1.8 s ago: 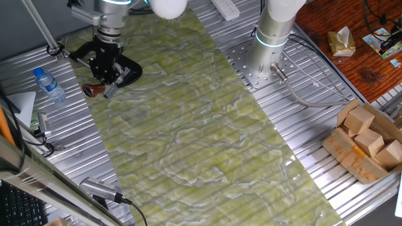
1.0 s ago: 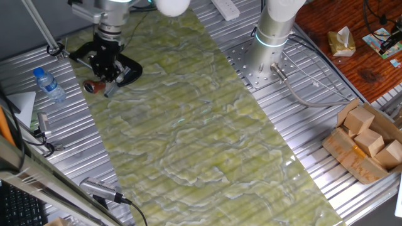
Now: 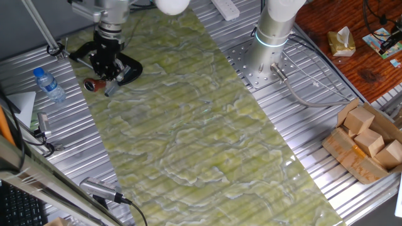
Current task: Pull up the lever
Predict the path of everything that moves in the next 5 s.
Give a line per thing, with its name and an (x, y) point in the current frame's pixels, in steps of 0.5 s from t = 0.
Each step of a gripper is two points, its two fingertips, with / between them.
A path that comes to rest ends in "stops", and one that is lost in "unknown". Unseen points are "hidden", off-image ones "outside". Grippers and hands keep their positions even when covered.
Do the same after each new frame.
black two-finger gripper: (106, 81)/(118, 75) (107, 83)/(118, 77) (108, 80)/(119, 75) (105, 81)/(119, 76) (99, 74)/(118, 69) (111, 77)/(122, 71) (118, 67)/(124, 64) (117, 62)/(123, 57) (111, 60)/(118, 54) (103, 65)/(111, 59) (102, 65)/(110, 59)

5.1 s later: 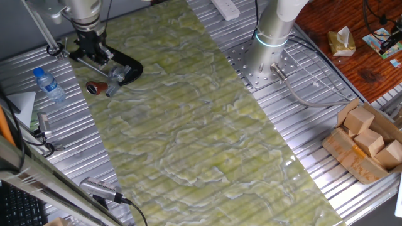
black two-finger gripper: (101, 65)/(110, 59) (97, 72)/(106, 64) (98, 73)/(107, 65) (97, 72)/(107, 65) (97, 72)/(106, 65) (97, 72)/(106, 66) (97, 72)/(106, 66) (92, 91)/(102, 82) (92, 94)/(100, 85) (89, 97)/(97, 89) (87, 99)/(95, 92)

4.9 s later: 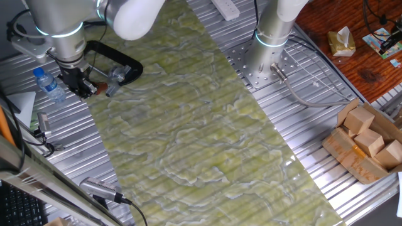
lever with brown wooden handle: (97, 88) (97, 88) (97, 88) (97, 88) (98, 87) (99, 86) (100, 84) (103, 78) (106, 72) (110, 65) (114, 59)
black two-finger gripper: (87, 99)/(95, 92) (87, 99)/(95, 92) (87, 98)/(95, 92) (87, 98)/(95, 91) (88, 96)/(96, 89) (89, 94)/(97, 87) (90, 92)/(99, 85) (93, 86)/(101, 79) (96, 77)/(104, 70) (102, 71)/(110, 64) (107, 65)/(115, 57)

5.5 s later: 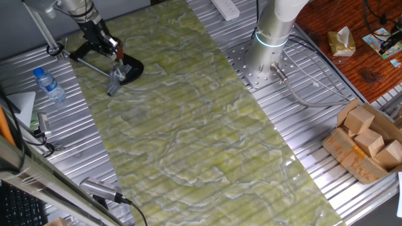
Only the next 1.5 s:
black two-finger gripper: (113, 59)/(120, 51) (111, 67)/(119, 60) (108, 77)/(116, 71) (102, 95)/(109, 89)

